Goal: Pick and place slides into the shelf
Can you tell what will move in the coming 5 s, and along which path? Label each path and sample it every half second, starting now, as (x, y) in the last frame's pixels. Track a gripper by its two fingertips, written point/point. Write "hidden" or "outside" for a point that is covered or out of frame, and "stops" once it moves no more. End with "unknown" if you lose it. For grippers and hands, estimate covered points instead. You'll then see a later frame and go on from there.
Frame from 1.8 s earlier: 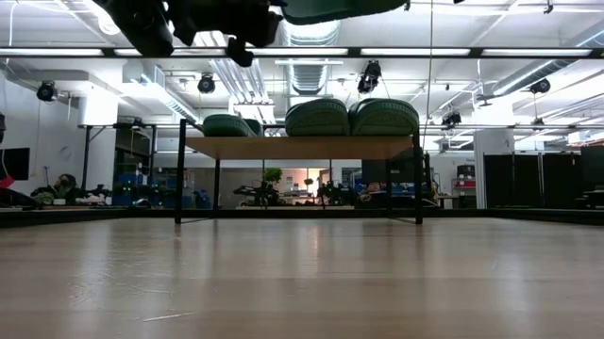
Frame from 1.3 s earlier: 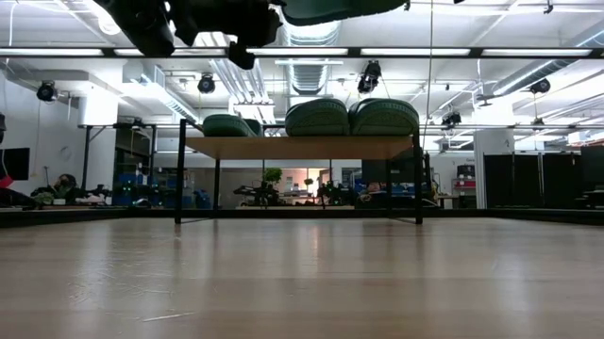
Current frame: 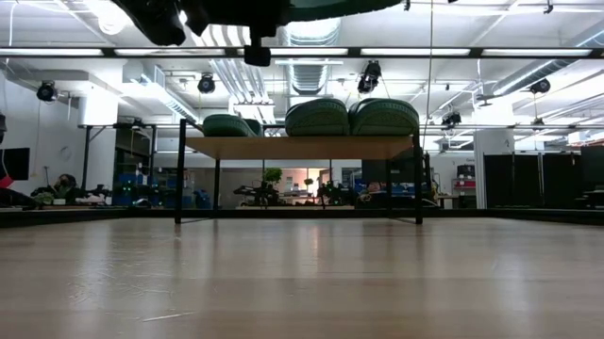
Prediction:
green slide sandal: (328, 4) (311, 19) (299, 27) (300, 27) (308, 28) (311, 27) (314, 27) (317, 27) (318, 23) (320, 21) (317, 17)
robot's left gripper: (289, 10)/(289, 16) (264, 28)/(264, 33) (258, 35)/(259, 40) (268, 36)/(269, 41) (275, 36)/(275, 41) (276, 34)/(277, 38) (277, 26)/(277, 31) (281, 16)/(282, 21) stops
robot's right gripper: outside outside outside outside (313, 8)/(318, 0) (322, 19)/(327, 11) (323, 20)/(327, 12) (325, 14)/(329, 7) (328, 4)/outside (339, 2)/outside (322, 8)/outside

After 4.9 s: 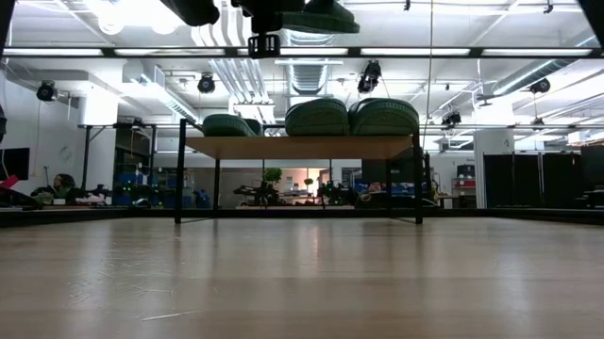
green slide sandal: (317, 17) (316, 19) (316, 21) (316, 21) (325, 16) (331, 8) (326, 6) (324, 6) (306, 11) (289, 43) (283, 69)
robot's left gripper: (278, 16)/(278, 21) (277, 15)/(277, 20) (277, 13)/(277, 18) (275, 9)/(276, 17) (274, 11)/(275, 20) outside/(260, 21) outside outside outside outside outside
robot's right gripper: (323, 5)/outside (325, 13)/(330, 4) (327, 9)/(327, 9) (329, 4)/(329, 4) (330, 1)/(330, 0) outside outside outside outside (286, 23)/(286, 23) (288, 60)/(288, 60)

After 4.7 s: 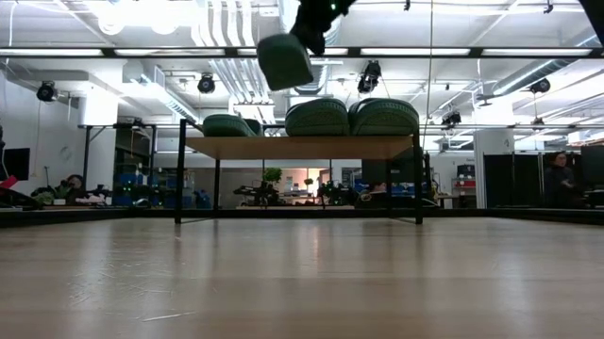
green slide sandal: (284, 61) (282, 74) (280, 86) (277, 99) (268, 110) (270, 104) (282, 110) (283, 106) (283, 88) (279, 77) (278, 66)
robot's left gripper: outside outside outside outside outside outside outside outside (251, 31)/(250, 47) (263, 37)/(263, 58) (258, 47)/(259, 67)
robot's right gripper: (287, 43)/(287, 43) (283, 66)/(283, 66) (284, 78)/(284, 78) (279, 78)/(279, 78) (274, 96)/(274, 96) (280, 94)/(280, 94) (283, 90)/(283, 90) (282, 88)/(282, 88) (287, 70)/(287, 70) (282, 63)/(282, 63) (281, 46)/(281, 46)

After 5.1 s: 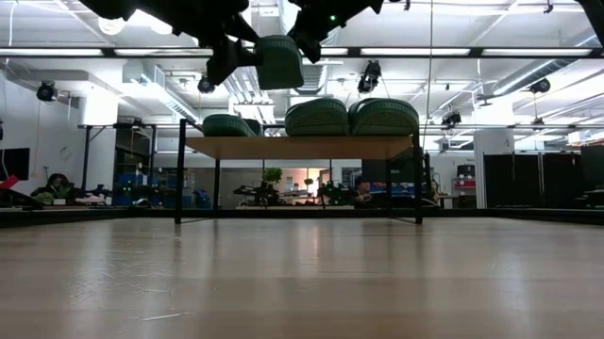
green slide sandal: (278, 63) (280, 62) (280, 60) (285, 48) (285, 47) (275, 65) (268, 93) (273, 107) (274, 111) stops
robot's left gripper: (260, 42)/(262, 62) (274, 42)/(277, 62) (276, 45)/(278, 55) (276, 41)/(277, 46) (274, 40)/(275, 45) (271, 52)/(271, 57) (264, 79)/(263, 84) (266, 102)/(264, 107) (267, 104)/(265, 109) (265, 110)/(262, 115) (267, 106)/(260, 119)
robot's right gripper: (282, 46)/(282, 46) (282, 43)/(282, 43) (283, 44)/(283, 44) (290, 40)/(290, 39) (316, 14)/(319, 11) (320, 11)/(322, 9) (321, 16)/(324, 14) stops

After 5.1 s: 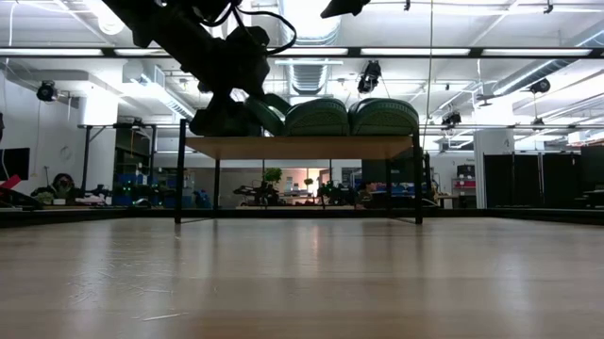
robot's left gripper: (267, 105)/(260, 120) (263, 107)/(256, 122) (260, 107)/(253, 121) (262, 103)/(257, 117) (262, 102)/(251, 126) (253, 97)/(242, 121) (243, 49)/(240, 64) outside outside outside outside
robot's right gripper: (322, 18)/(324, 16) (322, 18)/(324, 16) (322, 18)/(324, 16) (322, 18)/(324, 16) (322, 18)/(324, 16) (322, 18)/(324, 16) (323, 21)/(324, 20) (302, 50)/(303, 49) (292, 65)/(293, 64) (291, 89)/(297, 81) (279, 89)/(285, 83)

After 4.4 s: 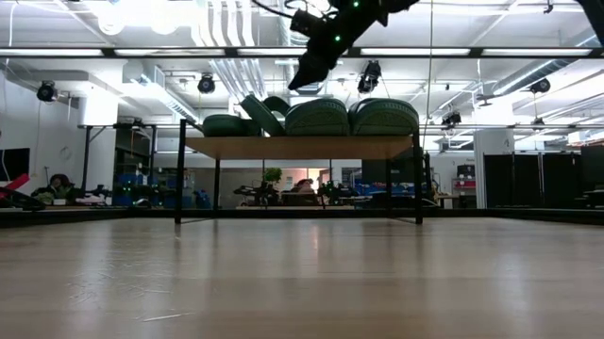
green slide sandal: (267, 116) (267, 116) (267, 116) (267, 116) (269, 116) (273, 111) (277, 104) stops
robot's right gripper: (290, 87)/(295, 80) (281, 85)/(288, 78) (280, 100)/(287, 93) (279, 107)/(284, 101) (281, 105)/(282, 104) (286, 97)/(286, 97) (288, 87)/(288, 87) (287, 96)/(287, 96) (281, 90)/(282, 89) (285, 98)/(285, 98) (287, 96)/(287, 96)

